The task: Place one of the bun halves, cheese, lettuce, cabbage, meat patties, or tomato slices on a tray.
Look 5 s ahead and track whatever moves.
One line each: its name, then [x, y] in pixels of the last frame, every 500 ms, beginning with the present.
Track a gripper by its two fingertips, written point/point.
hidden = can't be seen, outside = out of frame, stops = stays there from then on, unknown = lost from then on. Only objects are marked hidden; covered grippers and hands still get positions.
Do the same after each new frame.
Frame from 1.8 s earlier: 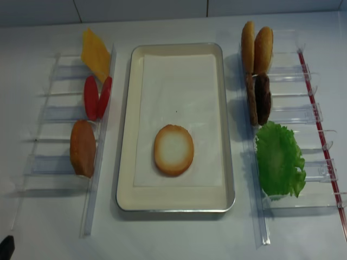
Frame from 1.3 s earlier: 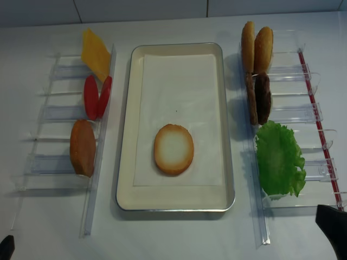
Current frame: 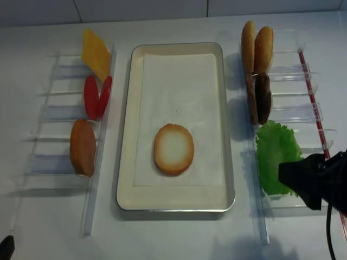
round green lettuce leaf: [278, 158] [278, 158] [278, 158] [278, 158] [278, 158] [278, 158] [277, 157] [267, 157] [242, 156] [216, 155] [189, 150]
right gripper: [280, 173]/[298, 179] [279, 174]/[297, 180] [276, 178]/[294, 183] [273, 182]/[291, 186] [270, 173]/[288, 178] [267, 164]/[285, 170] [271, 164]/[281, 168] [265, 163]/[270, 165] [241, 160]/[245, 163] [216, 157]/[221, 160] [190, 151]/[194, 154]

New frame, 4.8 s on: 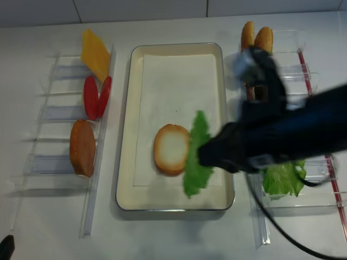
round green lettuce leaf: [198, 154] [169, 143] [157, 146] [165, 145] [172, 144] [173, 145] stops
right gripper: [200, 155]/[204, 158] [170, 142]/[174, 144] [159, 146]/[163, 146] [174, 145]/[177, 145] [183, 145]/[186, 144] [182, 147]/[190, 144] [179, 147]/[195, 141] [187, 142]/[205, 134] [206, 131]/[226, 123] [220, 106]/[241, 97] [261, 130]/[281, 131]

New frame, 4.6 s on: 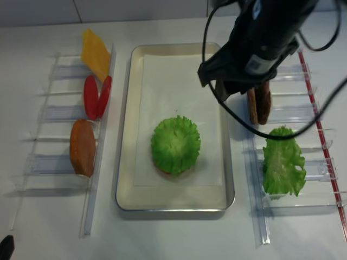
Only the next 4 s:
right gripper: [221, 103]/[243, 94] [267, 134]/[286, 136] [301, 157]/[318, 168] outside outside outside outside outside outside

